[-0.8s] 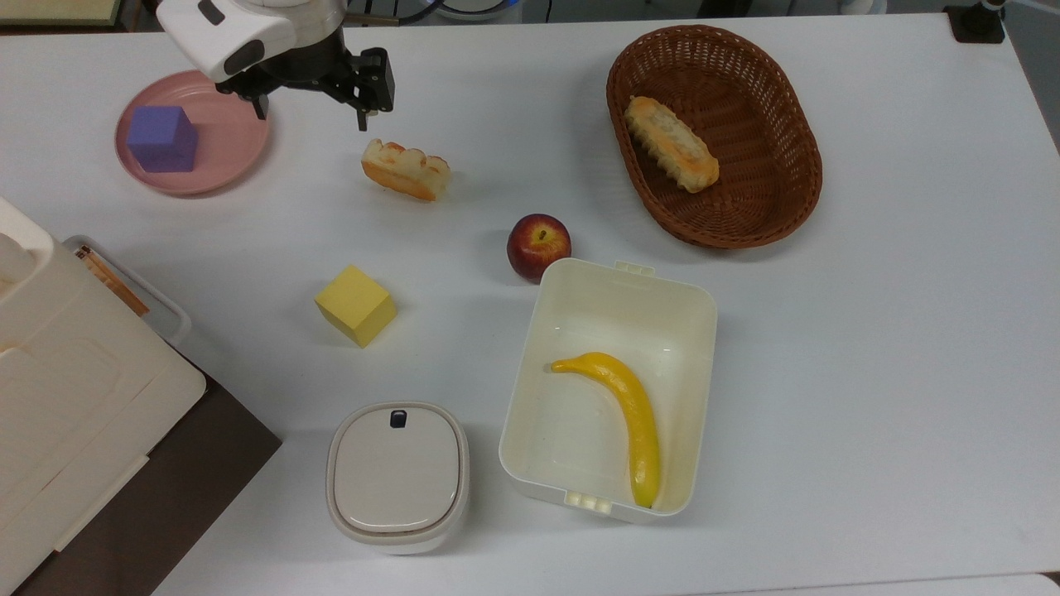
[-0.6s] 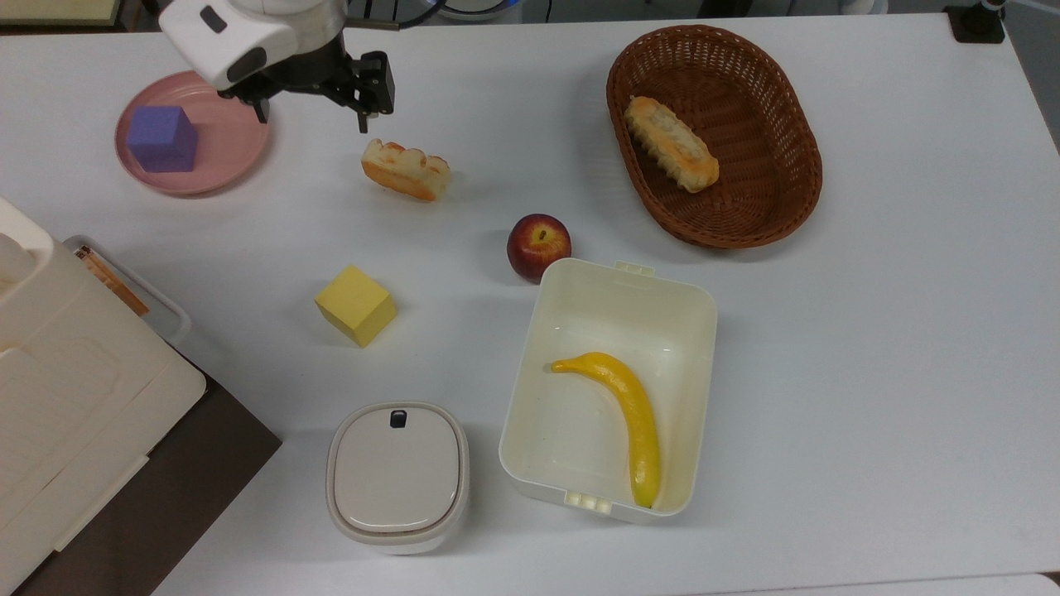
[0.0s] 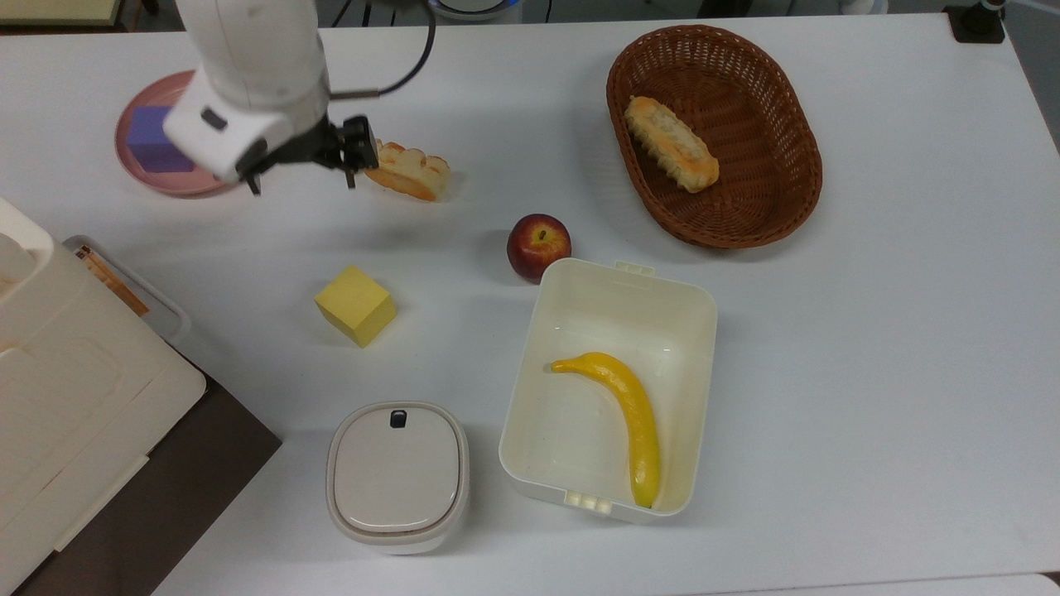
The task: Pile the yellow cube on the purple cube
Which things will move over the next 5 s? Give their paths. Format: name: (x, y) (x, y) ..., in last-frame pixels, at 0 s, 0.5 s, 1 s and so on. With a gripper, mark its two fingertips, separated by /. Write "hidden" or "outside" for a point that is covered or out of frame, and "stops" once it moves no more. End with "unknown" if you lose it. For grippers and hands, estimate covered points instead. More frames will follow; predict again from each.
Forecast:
yellow cube: (356, 306) (356, 306) (356, 306) (362, 305) (342, 246) (264, 174) (158, 106) (122, 86) (130, 97) (142, 114) (153, 118)
robot gripper: (257, 194)/(351, 187) (278, 252)/(362, 231) (305, 302)/(382, 271) (337, 305)/(384, 288) (317, 244)/(364, 227) (234, 169)/(286, 158) (121, 98)/(178, 95) (84, 80)/(139, 77) (92, 92)/(145, 88) (98, 107)/(160, 97) (87, 112)/(170, 98)

